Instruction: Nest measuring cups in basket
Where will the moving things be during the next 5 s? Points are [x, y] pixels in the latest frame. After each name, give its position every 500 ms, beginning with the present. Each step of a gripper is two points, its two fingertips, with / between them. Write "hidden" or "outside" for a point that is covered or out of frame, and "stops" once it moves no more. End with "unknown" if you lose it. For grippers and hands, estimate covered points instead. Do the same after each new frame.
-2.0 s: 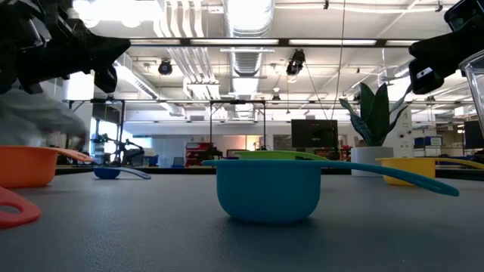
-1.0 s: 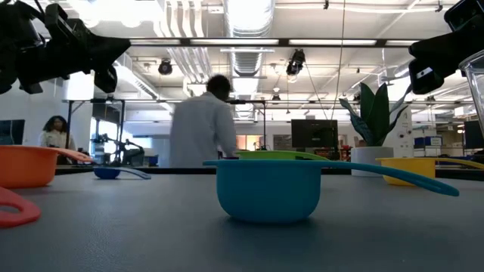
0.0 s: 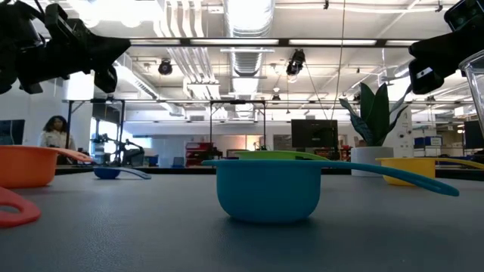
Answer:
robot's left gripper: [130, 43]/[130, 43] [130, 43]/[130, 43] [130, 43]/[130, 43] [130, 43]/[130, 43] [130, 43]/[130, 43] [130, 43]/[130, 43] [132, 39]/[132, 39] [132, 34]/[132, 34] [151, 51]/[151, 51] [158, 29]/[157, 26] [159, 27]/[158, 20]

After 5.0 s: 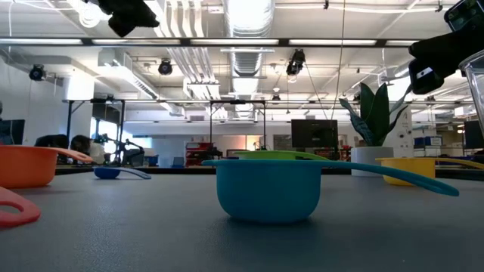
robot's left gripper: [159, 27]/[158, 20] [160, 65]/[157, 56] [148, 82]/[146, 73] [148, 82]/[145, 73] [140, 93]/[134, 84] [132, 105]/[123, 97] [132, 84]/[125, 74] [129, 80]/[123, 69] [122, 88]/[115, 78] [119, 92]/[111, 80] [118, 91]/[110, 78]

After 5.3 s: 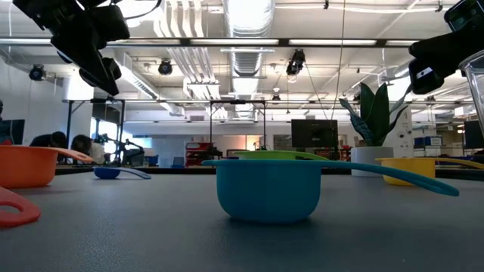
orange measuring cup: [27, 165] [27, 165] [27, 165] [27, 165] [27, 165] [27, 165] [27, 165] [27, 165] [27, 165] [20, 163] [30, 155]
robot's left gripper: [115, 93]/[107, 81] [112, 98]/[104, 86] [109, 102]/[99, 90] [102, 102]/[89, 91] [87, 114]/[66, 104] [90, 130]/[60, 121] [82, 138]/[59, 134] [73, 158]/[48, 160] [70, 168]/[50, 172] [72, 169]/[60, 171] [92, 159]/[83, 159]

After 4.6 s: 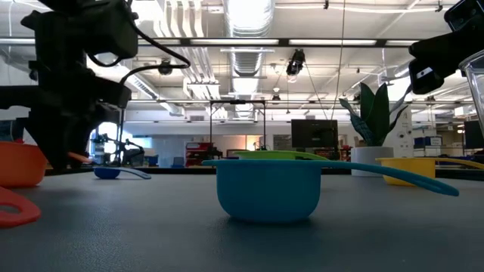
orange measuring cup: [19, 163] [32, 154] [41, 153] [49, 153] [48, 157] [50, 163] [45, 165] stops
robot's left gripper: [74, 168]/[63, 170] [97, 156]/[88, 156] [108, 151]/[99, 149] [115, 149]/[107, 145] [113, 149]/[104, 144] [117, 150]/[102, 143] [137, 119]/[122, 108] [192, 101]/[186, 88] [239, 132]/[238, 127] [255, 137]/[259, 133] [258, 151]/[264, 148]

